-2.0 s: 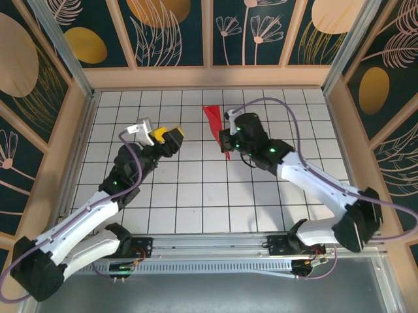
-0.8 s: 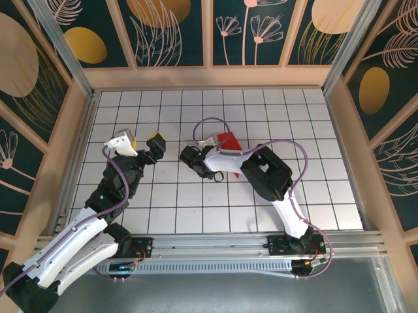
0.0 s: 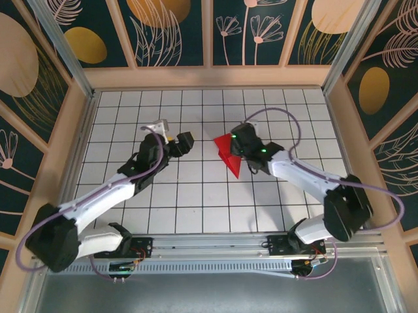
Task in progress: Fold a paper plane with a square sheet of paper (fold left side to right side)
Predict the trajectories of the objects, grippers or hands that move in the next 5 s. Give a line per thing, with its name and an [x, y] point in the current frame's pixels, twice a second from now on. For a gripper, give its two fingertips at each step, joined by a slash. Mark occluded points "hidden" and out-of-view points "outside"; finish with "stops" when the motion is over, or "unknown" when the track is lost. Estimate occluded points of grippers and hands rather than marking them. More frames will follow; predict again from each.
red folded paper: [229, 153] [229, 153] [229, 153] [228, 154] [223, 154] [219, 156] [218, 160] [218, 164] [217, 170] [218, 173] [220, 173]
robot's left gripper: [172, 139]/[189, 134] [201, 146]/[213, 140] [213, 146]/[224, 140] [220, 146]/[223, 144] [216, 146]/[216, 146] [210, 150]/[210, 150] [211, 153]/[211, 153] [209, 154]/[209, 154] [209, 160]/[209, 160] [203, 166]/[208, 165] [201, 163]/[209, 165]
robot's right gripper: [235, 144]/[249, 144] [257, 142]/[275, 149] [264, 141]/[279, 150] [264, 141]/[280, 150] [253, 146]/[266, 150] [231, 157]/[239, 154] [224, 159]/[228, 156] [224, 158]/[227, 155] [225, 156]/[226, 156] [225, 159]/[225, 159] [230, 160]/[230, 160]

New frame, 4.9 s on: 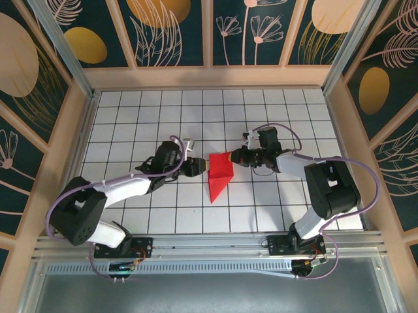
robot's left gripper: [198, 163]/[206, 164] [212, 176]/[221, 181] [223, 181]/[234, 189] [217, 181]/[228, 189] [217, 183]/[225, 189] [219, 185]/[220, 186] [220, 188]/[220, 188] [222, 188]/[222, 188] [225, 183]/[225, 183] [223, 186]/[223, 186] [226, 183]/[226, 183]
robot's right gripper: [229, 159]/[229, 159] [232, 158]/[232, 158] [232, 159]/[232, 159] [232, 159]/[232, 159] [232, 159]/[232, 160] [232, 160]/[232, 160] [241, 151]/[245, 154] [264, 149]/[269, 153] [258, 159]/[264, 163] [245, 164]/[252, 167] [233, 168]/[240, 171]

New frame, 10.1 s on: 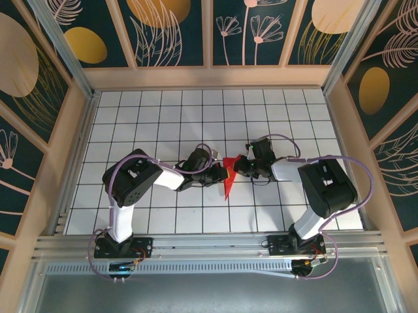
robot's left gripper: [228, 176]/[228, 176] [228, 176]/[228, 176] [220, 168]/[222, 167] [228, 174]/[228, 174] [229, 184]/[229, 184] stops
robot's right gripper: [234, 169]/[234, 169] [235, 170]/[235, 170] [235, 170]/[235, 170] [235, 170]/[235, 170] [235, 170]/[235, 170] [235, 170]/[235, 170] [238, 164]/[238, 164] [235, 173]/[235, 173] [234, 170]/[234, 170] [239, 164]/[239, 164] [243, 157]/[243, 157]

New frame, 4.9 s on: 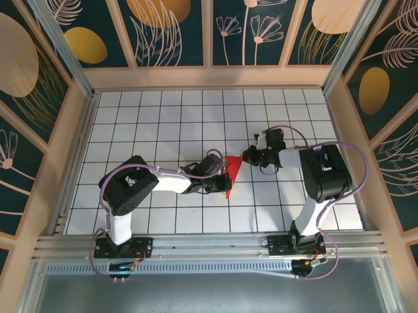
robot's right gripper: [243, 158]/[243, 158] [251, 150]/[251, 150] [232, 170]/[232, 170] [230, 176]/[230, 176] stops

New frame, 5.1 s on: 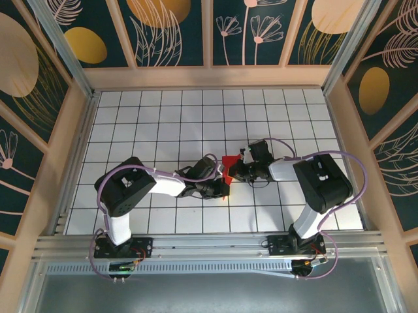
robot's left gripper: [229, 194]/[229, 194] [229, 196]/[229, 196] [225, 201]/[225, 201] [224, 187]/[224, 187] [223, 184]/[223, 184] [230, 187]/[230, 187] [228, 189]/[228, 189] [228, 189]/[228, 189] [229, 189]/[229, 189] [233, 182]/[233, 182] [233, 184]/[233, 184]
robot's right gripper: [228, 175]/[229, 176] [228, 175]/[228, 176] [228, 176]/[228, 176] [227, 175]/[228, 175] [227, 175]/[227, 175] [227, 175]/[227, 175] [227, 175]/[227, 175] [229, 164]/[229, 164] [231, 167]/[231, 167] stops

